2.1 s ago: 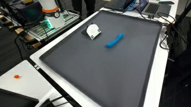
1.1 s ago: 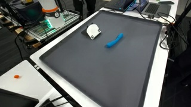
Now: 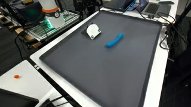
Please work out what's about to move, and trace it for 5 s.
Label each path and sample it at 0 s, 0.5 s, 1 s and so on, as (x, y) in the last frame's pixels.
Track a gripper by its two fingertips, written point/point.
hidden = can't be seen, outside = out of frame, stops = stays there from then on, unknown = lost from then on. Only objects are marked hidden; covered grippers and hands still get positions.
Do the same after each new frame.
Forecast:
white dough scraper: (93, 32) (93, 32) (93, 32) (93, 32) (93, 32) (94, 31) (94, 31) (95, 31) (96, 31) (99, 27) (106, 19)
gripper: (86, 14)/(99, 11) (87, 15)/(99, 15) (88, 19)/(99, 20) (90, 23)/(100, 24) (91, 26)/(101, 27) (91, 26)/(101, 27) (92, 26)/(100, 28) (95, 28)/(98, 28) (97, 28)/(98, 28) (100, 23)/(101, 23) (106, 12)/(107, 12)

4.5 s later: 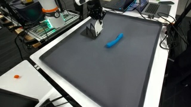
white dough scraper: (99, 27) (106, 19) (115, 18) (122, 18) (125, 23) (125, 27) (125, 30) (124, 31) (124, 32) (124, 33) (122, 33)
gripper: (100, 24)/(101, 24) (106, 13)/(106, 13) (115, 10)/(115, 10) (119, 16)/(119, 16) (121, 21)/(121, 20) (122, 26)/(122, 25) (121, 28)/(121, 28) (121, 29)/(121, 29) (121, 30)/(121, 30) (120, 31)/(120, 31) (119, 31)/(120, 31)

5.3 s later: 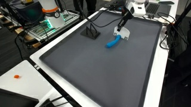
white dough scraper: (121, 33) (120, 31) (121, 28) (122, 25) (121, 28) (121, 31) (121, 33) (120, 34) (120, 36) (120, 36) (118, 34)
gripper: (118, 31)/(118, 31) (117, 29)/(117, 29) (118, 25)/(118, 24) (119, 23)/(119, 23) (118, 26)/(118, 26) (117, 29)/(117, 29) (117, 32)/(117, 32) (117, 33)/(117, 33) (116, 34)/(117, 33) (116, 33)/(116, 33) (115, 32)/(115, 32)

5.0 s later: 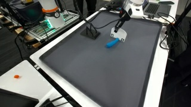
white dough scraper: (118, 34) (119, 32) (120, 30) (119, 32) (118, 33) (118, 36) (118, 37) (117, 38) (117, 38) (117, 38) (116, 37)
gripper: (115, 32)/(115, 32) (115, 30)/(115, 30) (116, 28)/(116, 28) (115, 29)/(115, 29) (114, 31)/(114, 31) (115, 33)/(115, 33) (114, 35)/(115, 34) (114, 35)/(114, 35) (114, 35)/(114, 35) (113, 35)/(114, 35) (112, 34)/(112, 34)

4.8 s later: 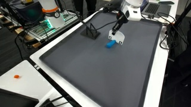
white dough scraper: (116, 37) (114, 36) (113, 33) (114, 29) (116, 28) (117, 32) (117, 36) (116, 39) (115, 40) (114, 41) (112, 40)
gripper: (113, 35)/(113, 34) (111, 33)/(111, 33) (110, 31)/(110, 30) (111, 26)/(111, 26) (112, 26)/(113, 26) (113, 29)/(113, 29) (113, 35)/(114, 34) (112, 36)/(112, 36) (111, 38)/(111, 37) (110, 39)/(110, 39) (110, 39)/(110, 38)

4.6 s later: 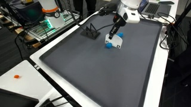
white dough scraper: (113, 41) (112, 39) (110, 38) (108, 35) (106, 28) (101, 24) (98, 25) (96, 28) (96, 29) stops
gripper: (110, 39)/(110, 39) (110, 38)/(110, 38) (108, 37)/(108, 36) (105, 33)/(105, 32) (103, 24)/(103, 23) (100, 19)/(101, 19) (98, 20)/(98, 21) (97, 23)/(97, 23) (97, 25)/(97, 25) stops

